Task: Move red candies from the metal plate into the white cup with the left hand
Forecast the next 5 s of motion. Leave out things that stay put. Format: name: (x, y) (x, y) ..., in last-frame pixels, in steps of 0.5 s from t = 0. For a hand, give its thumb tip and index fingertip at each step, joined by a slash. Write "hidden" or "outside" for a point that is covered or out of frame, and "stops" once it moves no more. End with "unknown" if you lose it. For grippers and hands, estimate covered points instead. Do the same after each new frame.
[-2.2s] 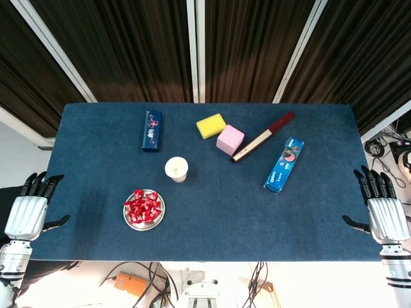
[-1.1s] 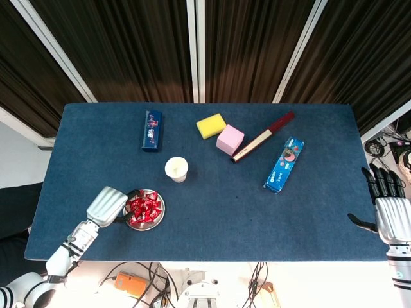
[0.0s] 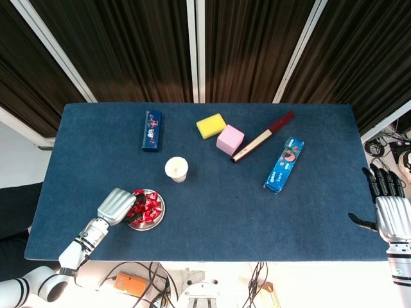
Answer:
red wrapped candy: (133, 208) (132, 206) (142, 194) (165, 172) (174, 166) (174, 171) stops
red wrapped candy: (139, 194) (141, 192) (142, 192) (142, 193) (142, 193) (142, 193) (142, 194) (143, 196) (143, 198) (152, 187) (170, 171)
left robot hand: (141, 216)/(144, 201) (138, 210)/(142, 200) (145, 197)/(149, 187) (163, 176)/(168, 167) (169, 169)/(174, 156) (159, 173)/(165, 156) (141, 200)/(149, 180) (143, 209)/(149, 192) (144, 206)/(148, 195) (151, 191)/(154, 183) (166, 172)/(169, 165)

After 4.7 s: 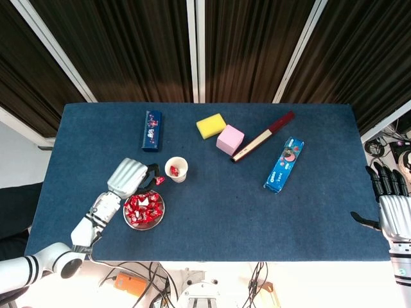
red wrapped candy: (159, 180) (177, 166) (177, 171) (180, 172) stops
red wrapped candy: (134, 201) (134, 201) (134, 201) (134, 201) (134, 201) (135, 203) (136, 204) (135, 203) (136, 199) (167, 168) (175, 166)
left robot hand: (155, 182)/(158, 175) (173, 166)/(176, 158) (163, 172)/(167, 159) (138, 190)/(142, 174) (132, 205)/(136, 187) (135, 210)/(139, 194) (137, 211)/(140, 197) (137, 209)/(141, 198) (140, 201)/(143, 191) (166, 175)/(170, 164) (173, 170)/(176, 159)

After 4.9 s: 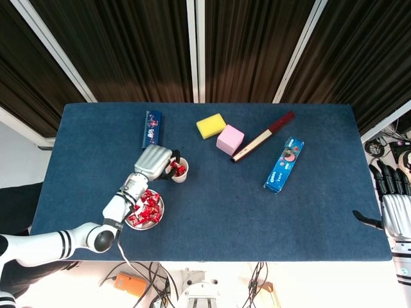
red wrapped candy: (152, 203) (152, 203) (151, 202) (149, 202) (148, 201) (153, 191) (165, 173) (175, 167) (177, 171) stops
left robot hand: (175, 169)/(178, 160) (166, 172)/(171, 152) (155, 194)/(161, 177) (148, 207)/(154, 192) (147, 206)/(152, 194) (152, 196)/(155, 186) (162, 176)/(164, 167) (166, 170)/(169, 157) (153, 186)/(158, 168) (150, 203)/(155, 188) (153, 206)/(156, 193)
right robot hand: (353, 211)/(369, 165) (351, 210)/(367, 164) (349, 210)/(365, 164) (348, 210)/(363, 164) (347, 210)/(362, 164) (348, 210)/(363, 164) (350, 211)/(366, 165) (351, 210)/(367, 164) (347, 209)/(363, 163) stops

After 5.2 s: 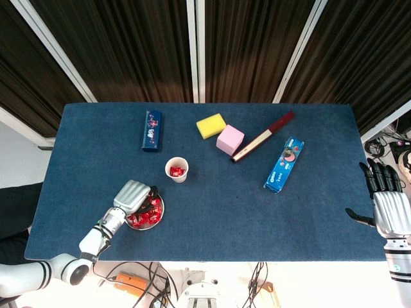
red wrapped candy: (155, 201) (154, 187) (170, 171) (178, 167) stops
red wrapped candy: (147, 195) (147, 195) (147, 195) (147, 195) (147, 195) (147, 195) (147, 195) (145, 197) (142, 195) (159, 181) (174, 167)
left robot hand: (153, 207)/(155, 194) (151, 192)/(154, 181) (165, 176)/(169, 165) (170, 173)/(176, 156) (149, 185)/(155, 167) (144, 200)/(148, 184) (145, 203)/(148, 188) (147, 203)/(148, 191) (148, 199)/(146, 189) (163, 184)/(164, 175) (177, 172)/(180, 161)
right robot hand: (345, 209)/(360, 162) (345, 209)/(360, 162) (349, 210)/(365, 164) (351, 209)/(367, 164) (348, 208)/(363, 162) (345, 209)/(360, 162) (347, 209)/(362, 163) (347, 209)/(362, 163) (347, 209)/(362, 163) (349, 209)/(365, 163) (353, 210)/(371, 165)

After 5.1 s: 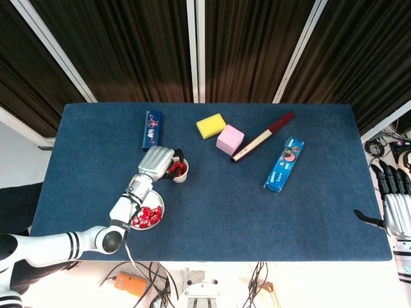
red wrapped candy: hidden (133, 207) (133, 207) (133, 207) (135, 209) (137, 207) (150, 196) (172, 169) (177, 167) stops
left robot hand: (178, 171)/(182, 160) (168, 172)/(175, 151) (136, 201)/(146, 184) (128, 210)/(139, 192) (130, 212)/(140, 196) (133, 211)/(141, 196) (147, 200)/(154, 187) (172, 176)/(177, 165) (171, 171)/(177, 158) (156, 186)/(163, 169) (139, 211)/(149, 192)

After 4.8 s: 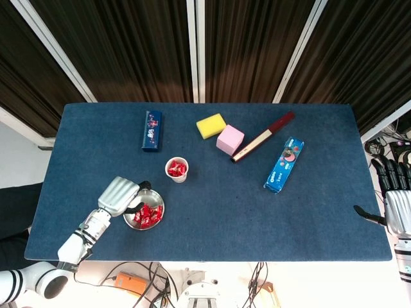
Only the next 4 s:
red wrapped candy: (137, 216) (137, 216) (137, 216) (137, 216) (139, 212) (159, 183) (171, 166) (173, 167) (174, 168)
left robot hand: (143, 204)/(150, 187) (135, 220)/(147, 199) (134, 223)/(140, 208) (134, 221)/(140, 209) (135, 217)/(141, 204) (155, 187)/(159, 176) (167, 170)/(171, 158) (160, 170)/(164, 153) (111, 176)/(110, 148)

